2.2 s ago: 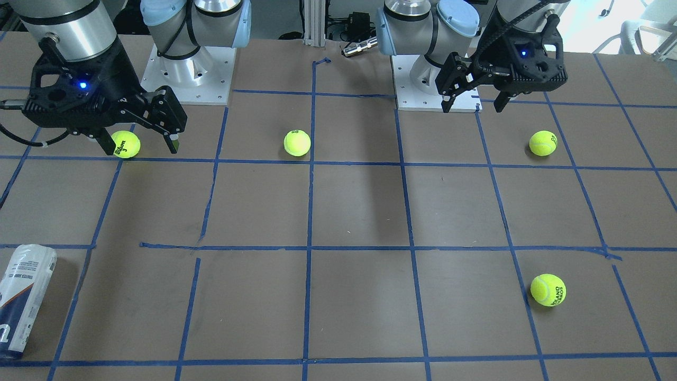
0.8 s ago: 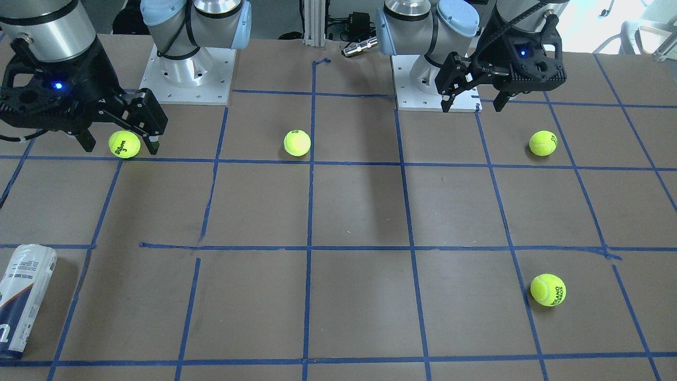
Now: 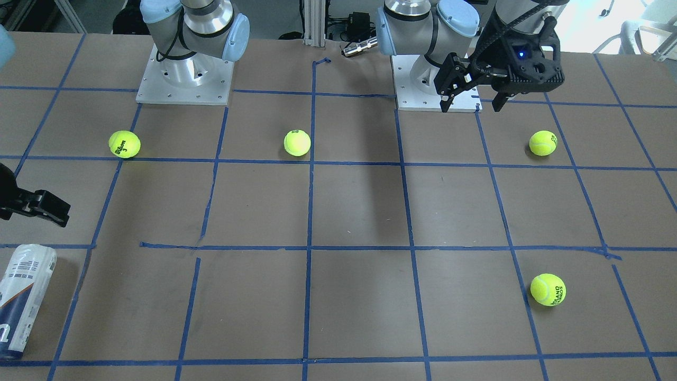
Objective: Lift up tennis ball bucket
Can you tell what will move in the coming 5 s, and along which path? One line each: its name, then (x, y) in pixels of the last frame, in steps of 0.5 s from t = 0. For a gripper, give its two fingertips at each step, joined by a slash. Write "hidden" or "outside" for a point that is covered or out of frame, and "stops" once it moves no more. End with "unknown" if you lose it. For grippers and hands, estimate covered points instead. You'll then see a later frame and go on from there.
white and blue tennis ball can: (21, 301) (21, 301) (21, 301) (21, 301) (20, 301) (17, 302) (41, 302) (114, 308) (210, 309) (322, 300) (351, 293)
robot's left gripper: (492, 109)/(444, 110) (492, 108)/(445, 109) (492, 108)/(444, 109) (492, 109)/(444, 110) (492, 112)/(444, 113) (494, 110)/(447, 111) (504, 111)/(457, 113) (508, 110)/(461, 113) (542, 108)/(494, 115) (571, 116)/(525, 122) (574, 118)/(529, 122)
robot's right gripper: (63, 220)/(12, 213) (38, 254)/outside (36, 283)/outside (47, 293)/(1, 294) (49, 295)/(7, 296) (40, 296)/(11, 296) (57, 294)/(27, 297) (145, 297)/(114, 307) (257, 292)/(231, 310) (330, 286)/(316, 311) (361, 283)/(358, 309)

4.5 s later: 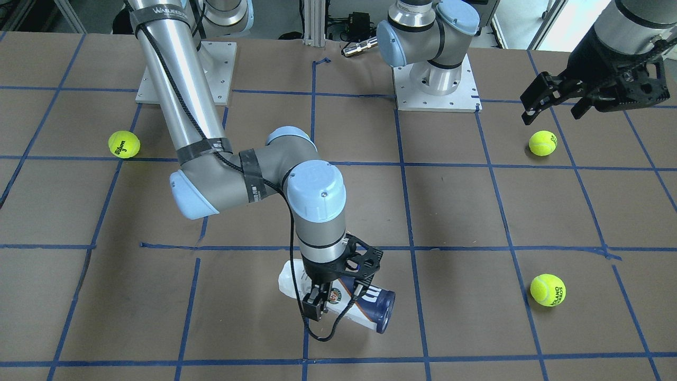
white and blue tennis ball can: (337, 295) (353, 293) (367, 290) stops
robot's left gripper: (572, 116)/(527, 122) (573, 117)/(529, 122) (564, 115)/(521, 121) (558, 118)/(516, 122) (557, 118)/(515, 122) (557, 119)/(515, 123) (554, 139)/(512, 139) (532, 196)/(494, 190) (491, 249)/(457, 238) (458, 279)/(427, 266) (437, 294)/(409, 281)
robot's right gripper: (335, 285)/(322, 311) (362, 283)/(359, 309) (360, 284)/(359, 311) (357, 278)/(356, 308) (355, 274)/(354, 309) (344, 257)/(339, 296) (292, 227)/(261, 264) (241, 179)/(184, 203) (211, 132)/(150, 145) (204, 141)/(139, 141) (184, 150)/(119, 147)

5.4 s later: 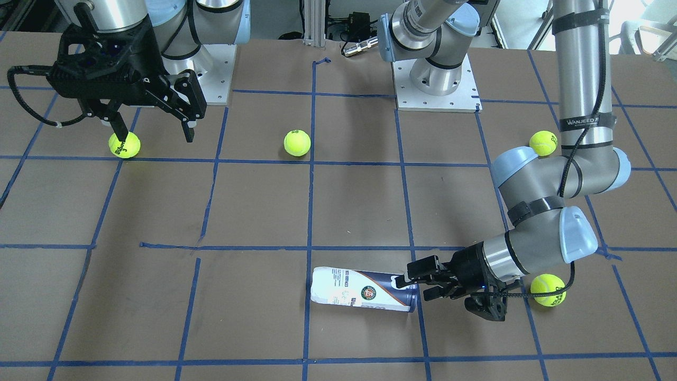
white and blue tennis ball can: (364, 289) (364, 289) (364, 289) (369, 292) (384, 297) (398, 302) (393, 299) (389, 295) (387, 293) (387, 290) (389, 284)
robot's left gripper: (422, 296)/(396, 284) (408, 295)/(382, 283) (399, 294)/(380, 286) (391, 294)/(389, 294) (397, 304)/(395, 304) (400, 302)/(400, 302) (393, 298)/(393, 298) (373, 297)/(373, 297) (367, 292)/(367, 292) (374, 287)/(351, 288) (388, 274)/(338, 275)
robot's right gripper: (188, 141)/(126, 139) (195, 134)/(136, 133) (195, 135)/(137, 134) stops

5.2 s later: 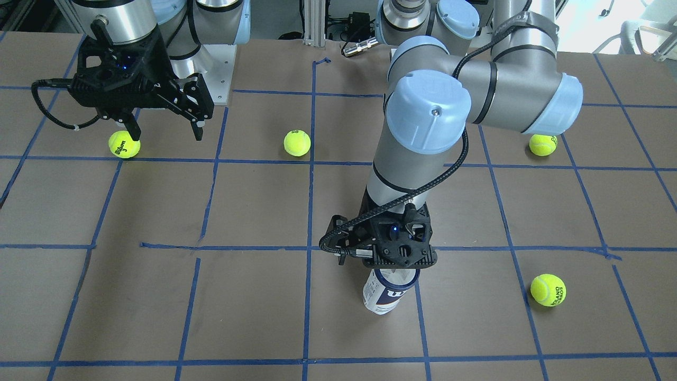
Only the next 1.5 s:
robot's left gripper: (393, 262)/(341, 262) (444, 207)/(389, 207) (481, 158)/(427, 155) (503, 148)/(451, 146)

